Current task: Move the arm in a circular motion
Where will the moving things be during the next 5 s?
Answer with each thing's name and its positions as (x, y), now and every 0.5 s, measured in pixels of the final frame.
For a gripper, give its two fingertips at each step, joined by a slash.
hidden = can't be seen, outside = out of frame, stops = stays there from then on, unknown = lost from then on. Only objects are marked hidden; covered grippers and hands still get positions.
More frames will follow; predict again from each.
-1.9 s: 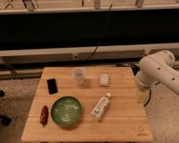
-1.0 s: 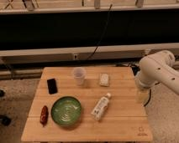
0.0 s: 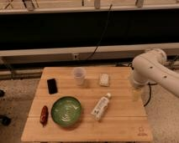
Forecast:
robot's right gripper: (134, 101)/(128, 81) (127, 97)/(121, 78) (121, 93)/(116, 75) (119, 92)/(113, 74) (118, 91)/(112, 74) (118, 90)/(112, 73) (118, 89)/(111, 72) (118, 89)/(112, 72) (118, 90)/(111, 73) (117, 90)/(110, 73) (116, 89)/(108, 72)

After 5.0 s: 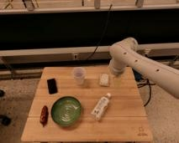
robot's right gripper: (116, 89)/(108, 72) (114, 88)/(106, 71) (113, 87)/(105, 71) (111, 87)/(102, 71) (110, 88)/(102, 72) (115, 88)/(106, 72) (111, 88)/(102, 72) (112, 88)/(103, 72) (113, 88)/(104, 72) (111, 89)/(101, 72) (114, 88)/(104, 72)

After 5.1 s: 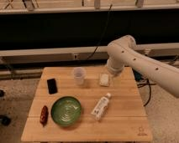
robot's right gripper: (115, 88)/(105, 72) (112, 89)/(102, 72) (112, 88)/(102, 72) (114, 88)/(104, 72) (113, 88)/(102, 72) (113, 88)/(102, 72) stops

